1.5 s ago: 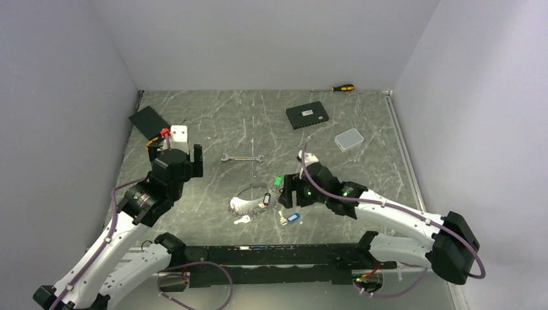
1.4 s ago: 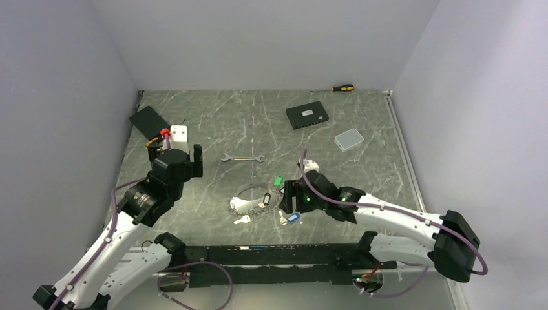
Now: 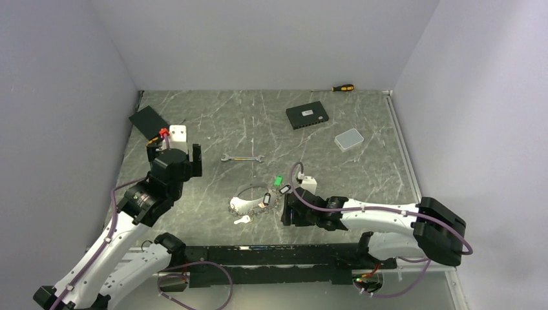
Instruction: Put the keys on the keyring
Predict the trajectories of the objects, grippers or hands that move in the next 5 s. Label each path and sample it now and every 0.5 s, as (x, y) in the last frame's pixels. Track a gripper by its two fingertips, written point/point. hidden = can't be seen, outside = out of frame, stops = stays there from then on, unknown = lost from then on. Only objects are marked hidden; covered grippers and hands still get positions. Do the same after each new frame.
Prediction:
key with blue tag: hidden (289, 218) (289, 218) (289, 218) (287, 219) (281, 220) (276, 211) (269, 196) (256, 193) (252, 194) (251, 192)
robot's left gripper: (166, 157)/(193, 157) (165, 157)/(193, 157) (165, 157)/(193, 157) (165, 157)/(192, 157) (164, 157)/(192, 157) (164, 157)/(192, 156) (181, 157)/(204, 160) (230, 171)/(241, 183) (245, 185)/(248, 194) (247, 189)/(249, 195) (249, 192)/(249, 192)
robot's right gripper: (282, 219)/(297, 219) (284, 217)/(292, 215) (286, 219)/(292, 217) (282, 216)/(290, 213) (284, 216)/(286, 215) (284, 216)/(284, 216) (280, 205)/(280, 205) (270, 189)/(270, 189) (256, 188)/(256, 187) (252, 187)/(252, 187) (251, 187)/(251, 187)

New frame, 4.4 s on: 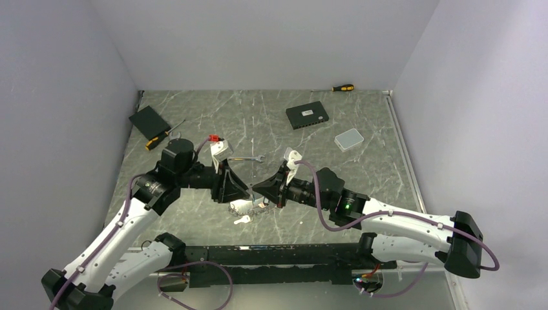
robot's left gripper: (247, 188)/(249, 196) (249, 192)/(249, 192) (247, 191)/(247, 191) (246, 190)/(246, 190) (246, 190)/(246, 190) (246, 190)/(246, 190) (246, 190)/(246, 190) (246, 190)/(246, 190) (246, 190)/(246, 190) (246, 191)/(246, 191) (242, 178)/(249, 196)
robot's right gripper: (253, 187)/(253, 187) (251, 188)/(251, 187) (246, 194)/(252, 182) (252, 193)/(253, 183) (248, 199)/(248, 191) (253, 196)/(254, 188) (251, 193)/(251, 186) (250, 193)/(250, 186) (248, 191)/(248, 189) (248, 190)/(248, 190) (252, 187)/(252, 187)

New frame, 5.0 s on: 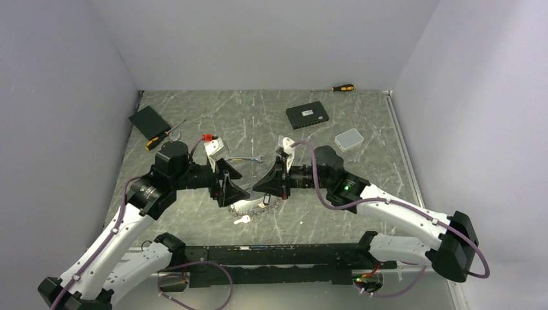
key with blue tag: (253, 193) (264, 191) (275, 195) (280, 197) (282, 197) (283, 197) (281, 198) (272, 200) (262, 202) (256, 205) (254, 203)
large metal keyring with tags: (253, 200) (253, 200) (253, 200) (253, 200) (253, 200) (256, 198) (258, 197) (256, 206) (252, 216) (249, 223) (246, 224)
robot's left gripper: (241, 177)/(249, 195) (225, 184)/(241, 190) (230, 187)/(239, 198) (226, 203)/(230, 218) (227, 207)/(229, 215) (229, 207)/(229, 207) (236, 200)/(236, 200) (240, 207)/(240, 207) stops
robot's right gripper: (253, 187)/(253, 187) (270, 185)/(270, 185) (277, 190)/(277, 190) (282, 191)/(282, 191) (284, 192)/(284, 192) (285, 191)/(285, 191) (283, 194)/(283, 194) (272, 199)/(272, 199) (263, 196)/(263, 195) (257, 201)/(257, 201) (254, 197)/(254, 197)

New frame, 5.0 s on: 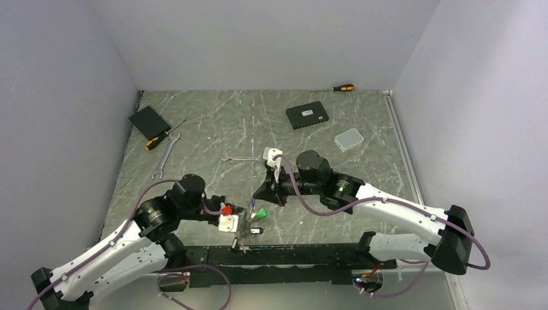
key with blue tag: (253, 203) (269, 199) (271, 198) (272, 197) (281, 194) (296, 188) stops
large metal keyring with tags: (246, 224) (252, 218) (248, 225) (259, 232) (269, 235) (269, 235) (268, 226) (267, 217) stops
robot's left gripper: (243, 210)/(243, 210) (254, 203)/(254, 203) (255, 203)/(255, 207) (247, 182)/(253, 209) (246, 192)/(259, 211) (261, 211)/(269, 228) (268, 215)/(270, 218) (260, 202)/(261, 203) (252, 185)/(267, 202) (254, 189)/(272, 202) (263, 204)/(279, 207)
robot's right gripper: (254, 196)/(254, 195) (269, 193)/(269, 193) (274, 193)/(274, 193) (274, 193)/(274, 193) (286, 187)/(286, 187) (298, 184)/(298, 184) (301, 184)/(301, 184) stops

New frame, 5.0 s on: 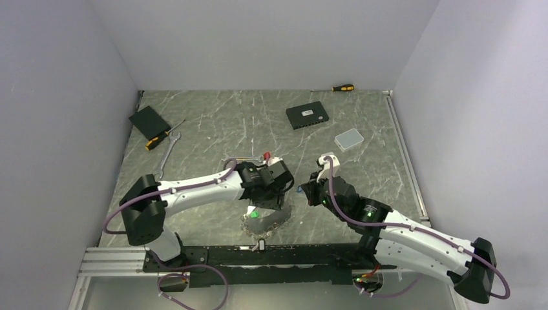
key with blue tag: (300, 189) (311, 189) stops
robot's left gripper: (263, 206)/(278, 208) (276, 213)/(285, 217) (275, 220)/(279, 232) (286, 219)/(286, 231) (287, 220)/(287, 230) (283, 218)/(283, 227) (284, 221)/(284, 229) (284, 221)/(284, 222) (284, 220)/(284, 220) (285, 219)/(285, 219) (284, 217)/(284, 226)
robot's right gripper: (303, 185)/(303, 185) (315, 184)/(315, 184) stops

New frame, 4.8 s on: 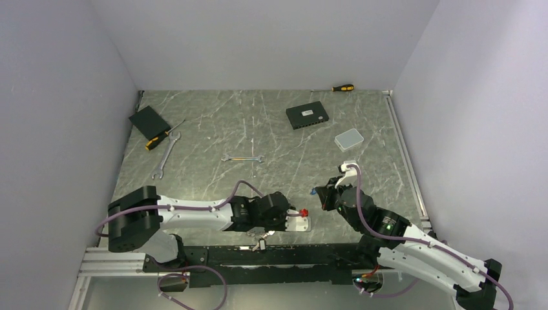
key with blue tag: (313, 192) (313, 192) (313, 192) (313, 192) (312, 192) (312, 193) (312, 193) (305, 193) (285, 192) (274, 204) (269, 214)
robot's left gripper: (285, 217)/(284, 223) (282, 219)/(281, 228) (281, 214)/(280, 222) (281, 214)/(280, 220) (283, 214)/(282, 220) (285, 218)/(284, 219) (284, 219)/(284, 219) (283, 208)/(283, 208) (268, 207)/(268, 207) (264, 200)/(264, 200) (265, 208)/(265, 208)
robot's right gripper: (317, 187)/(317, 187) (317, 187)/(317, 187) (317, 187)/(317, 187) (317, 187)/(317, 187) (317, 188)/(317, 187) (316, 188)/(317, 188) (316, 188)/(317, 188) (309, 187)/(309, 187) (287, 182)/(287, 182) (275, 200)/(275, 199) (269, 210)/(269, 210)

